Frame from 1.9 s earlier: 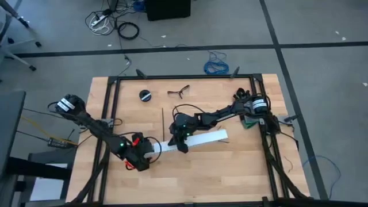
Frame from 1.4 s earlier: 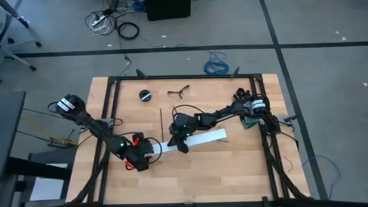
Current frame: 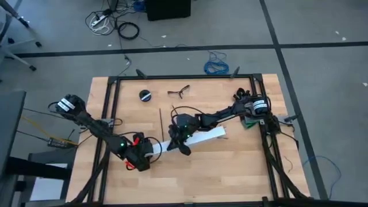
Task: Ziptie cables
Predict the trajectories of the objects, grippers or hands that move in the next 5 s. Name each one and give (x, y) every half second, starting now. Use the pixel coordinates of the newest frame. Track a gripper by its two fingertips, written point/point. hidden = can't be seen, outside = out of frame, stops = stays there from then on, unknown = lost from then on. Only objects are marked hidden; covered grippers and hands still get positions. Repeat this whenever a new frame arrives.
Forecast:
white duct cover: (189, 140) (185, 140) (182, 141) stops
right gripper: (167, 151)/(167, 148) (164, 150)/(164, 148) (163, 149)/(163, 147) (165, 149)/(165, 147) (167, 148)/(167, 146) (166, 149)/(166, 146) (165, 149)/(165, 147) (164, 149)/(164, 147) (167, 147)/(167, 145) (171, 145)/(171, 143) (170, 145)/(170, 143)

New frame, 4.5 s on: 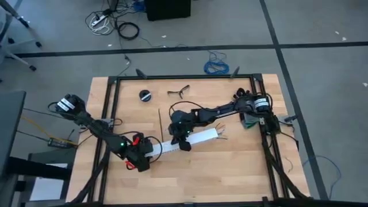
right gripper: (171, 145)/(171, 143) (170, 145)/(170, 143) (169, 145)/(169, 143) (168, 145)/(168, 143) (167, 145)/(167, 143) (167, 145)/(167, 143) (168, 145)/(168, 143) (169, 145)/(169, 143) (170, 145)/(170, 143) (172, 143)/(171, 141) (178, 139)/(178, 137)

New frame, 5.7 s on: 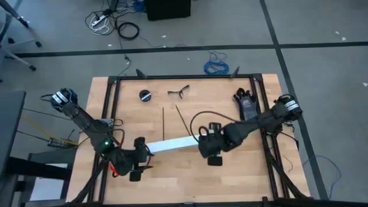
white duct cover: (182, 142) (182, 142) (182, 137) (181, 131) (181, 126) stops
white slotted wire duct: (182, 144) (182, 144) (182, 138) (181, 133) (181, 128) stops
zip-tied cable bundle: (186, 143) (186, 143) (186, 137) (185, 132) (185, 127) stops
left gripper: (153, 167)/(154, 155) (152, 159)/(151, 156) (158, 154)/(157, 151) (163, 148)/(162, 145) (171, 141)/(170, 139) (170, 114)/(170, 113) (147, 102)/(147, 100) (143, 102)/(143, 100) (142, 102)/(142, 101) (143, 104)/(143, 102) (143, 106)/(143, 104)
right gripper: (202, 154)/(202, 151) (197, 149)/(197, 147) (196, 147)/(196, 145) (195, 145)/(195, 143) (193, 141)/(193, 139) (198, 118)/(198, 116) (217, 116)/(217, 114) (219, 115)/(219, 113) (219, 116)/(219, 114) (219, 119)/(219, 117) (221, 121)/(221, 119)

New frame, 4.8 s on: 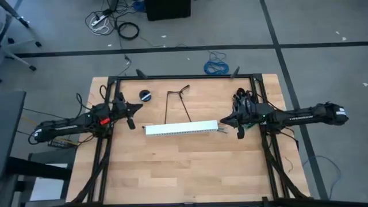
right gripper: (220, 121)/(220, 120) (223, 121)/(223, 119) (226, 119)/(226, 117) stops

